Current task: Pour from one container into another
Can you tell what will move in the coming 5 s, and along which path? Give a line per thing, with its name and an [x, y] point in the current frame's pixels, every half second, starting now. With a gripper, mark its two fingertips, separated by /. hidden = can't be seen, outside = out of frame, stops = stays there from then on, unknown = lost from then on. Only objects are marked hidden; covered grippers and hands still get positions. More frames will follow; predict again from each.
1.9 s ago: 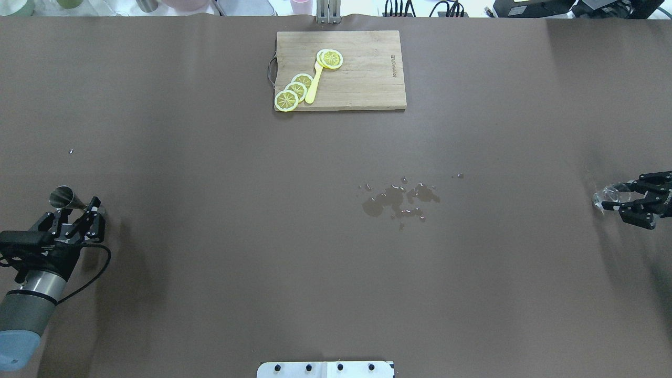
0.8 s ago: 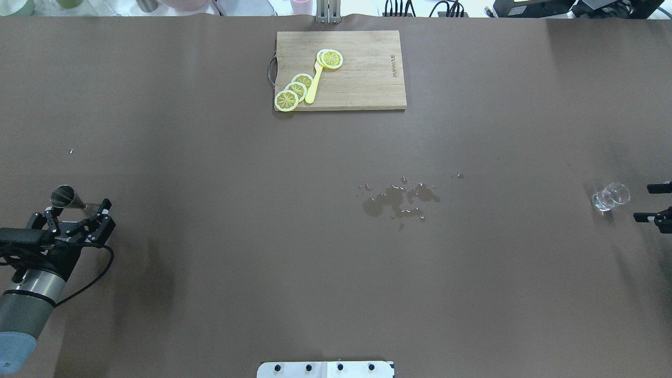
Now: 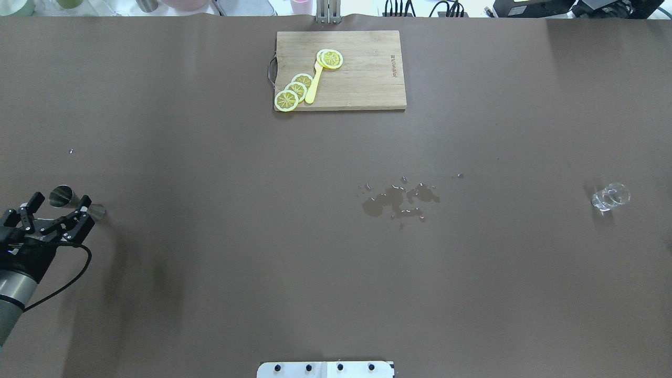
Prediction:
robot's left gripper: [46, 195]/[90, 198] [30, 188]/[77, 193] [33, 171]/[80, 181] [56, 150]/[102, 162] [87, 123]/[130, 137] [93, 90]/[134, 110] [61, 77]/[99, 103] outside/[28, 97] outside outside outside

